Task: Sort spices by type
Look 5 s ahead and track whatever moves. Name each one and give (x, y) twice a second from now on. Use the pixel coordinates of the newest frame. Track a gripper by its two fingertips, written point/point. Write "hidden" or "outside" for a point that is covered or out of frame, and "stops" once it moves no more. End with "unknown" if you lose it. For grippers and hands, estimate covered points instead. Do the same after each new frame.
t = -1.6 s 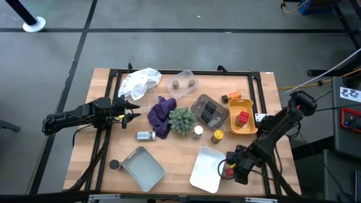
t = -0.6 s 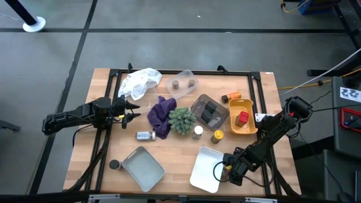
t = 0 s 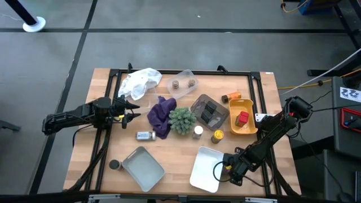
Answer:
red-capped spice jar: (227, 170) hidden hidden hidden hidden (195, 110) (194, 110) stops
robot's left gripper: (140, 107)/(141, 114) (140, 107)/(141, 114) (140, 107)/(141, 114) (140, 101)/(141, 108) (137, 93)/(137, 100) (156, 98)/(156, 105) (183, 100)/(183, 111) (190, 104)/(190, 116) (189, 105)/(189, 116) (190, 106)/(189, 114) (190, 105)/(190, 113)
robot's right gripper: (231, 174)/(233, 167) (239, 175)/(240, 168) (239, 164)/(241, 156) (224, 144)/(225, 135) (212, 127)/(211, 118) (201, 116)/(201, 107) (199, 115)/(200, 107) (199, 114)/(200, 107) (194, 114)/(195, 106) (193, 114)/(194, 105) (196, 111)/(197, 102)

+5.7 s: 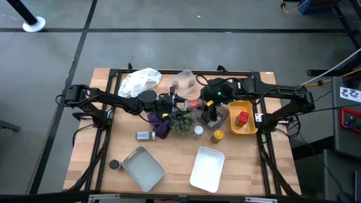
red-capped spice jar: (195, 104) (194, 102) (194, 100) (192, 98) (192, 97) (192, 96) (192, 96) (192, 96) (192, 99) (192, 106) (192, 110)
robot's left gripper: (191, 101)/(191, 109) (190, 98)/(191, 106) (190, 97)/(191, 106) (189, 95)/(190, 104) (188, 93)/(189, 102) (188, 93)/(189, 102) (188, 94)/(189, 103) (188, 93)/(189, 102) (188, 95)/(189, 105) (188, 101)/(188, 111) (189, 105)/(188, 115)
robot's right gripper: (199, 109)/(200, 100) (198, 108)/(199, 99) (197, 105)/(197, 96) (195, 105)/(195, 95) (194, 102)/(195, 92) (193, 102)/(194, 92) (193, 102)/(195, 89) (214, 101)/(215, 87) (209, 105)/(211, 92) (197, 111)/(198, 98) (197, 117)/(197, 104)

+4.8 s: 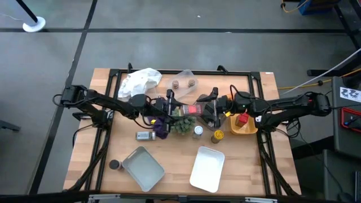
red-capped spice jar: (192, 110) (192, 109) (193, 110) (193, 110) (194, 110) (197, 110) (215, 104) (233, 101) (239, 106) stops
robot's left gripper: (189, 105)/(188, 115) (189, 106)/(189, 115) (189, 107)/(189, 116) (189, 107)/(189, 116) (190, 107)/(189, 116) (190, 107)/(189, 121) stops
robot's right gripper: (197, 115)/(197, 101) (197, 117)/(197, 104) (198, 117)/(197, 103) (195, 117)/(194, 104) (195, 116)/(194, 106) (197, 115)/(196, 105) (215, 102)/(218, 94) (238, 102)/(243, 95) (238, 103)/(243, 95) (239, 101)/(243, 94) (238, 108)/(240, 101)

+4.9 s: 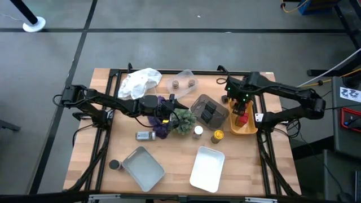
orange spice bottle with black cap: (231, 97) hidden hidden (231, 97) (231, 97) (231, 97) (232, 97) (231, 96) (231, 94) (227, 88) hidden
robot's left gripper: (189, 109)/(188, 122) (189, 109)/(188, 122) (189, 109)/(188, 122) (189, 109)/(188, 122) (188, 104)/(188, 117) (187, 98)/(187, 111) (187, 98)/(187, 111) (187, 98)/(187, 111) (187, 98)/(187, 111) (186, 94)/(187, 107) (183, 85)/(186, 96)
robot's right gripper: (238, 107)/(241, 100) (236, 112)/(238, 105) (236, 112)/(239, 104) (235, 107)/(238, 99) (231, 95)/(233, 86) (229, 97)/(229, 89) (230, 100)/(229, 92) (229, 101)/(228, 94) (228, 99)/(227, 93) (224, 91)/(223, 85) (217, 83)/(217, 77)

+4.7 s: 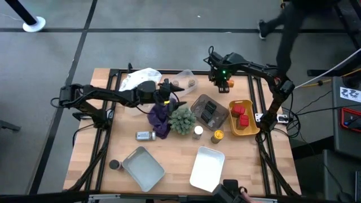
orange spice bottle with black cap: (225, 84) hidden hidden hidden hidden hidden hidden hidden (174, 85) (161, 83) (143, 89)
robot's left gripper: (185, 90)/(187, 102) (183, 84)/(186, 95) (183, 85)/(186, 97) (183, 85)/(186, 97) (184, 85)/(188, 97) (185, 87)/(187, 95) (185, 88)/(187, 94) (185, 88)/(187, 94) (177, 84)/(179, 91) (154, 76)/(157, 83) (137, 86)/(141, 91)
robot's right gripper: (221, 86)/(221, 80) (211, 85)/(211, 79) (197, 90)/(196, 83) (192, 92)/(191, 85) (188, 94)/(187, 87) (188, 95)/(187, 87) (188, 95)/(187, 87) (187, 94)/(187, 84) (192, 84)/(193, 74) (201, 73)/(204, 63) (202, 70)/(205, 61)

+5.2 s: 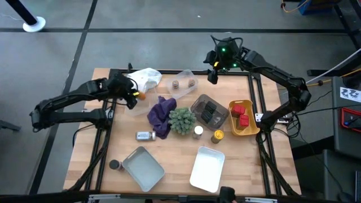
orange spice bottle with black cap: (137, 94) hidden hidden hidden hidden hidden (132, 104) stops
robot's left gripper: (133, 90)/(137, 95) (126, 97)/(130, 101) (129, 97)/(134, 102) (128, 99)/(134, 103) (128, 97)/(133, 102) (127, 97)/(133, 102) (126, 92)/(131, 98) (120, 119)/(125, 123) (109, 137)/(117, 139) (108, 153)/(116, 158) (107, 160)/(114, 166)

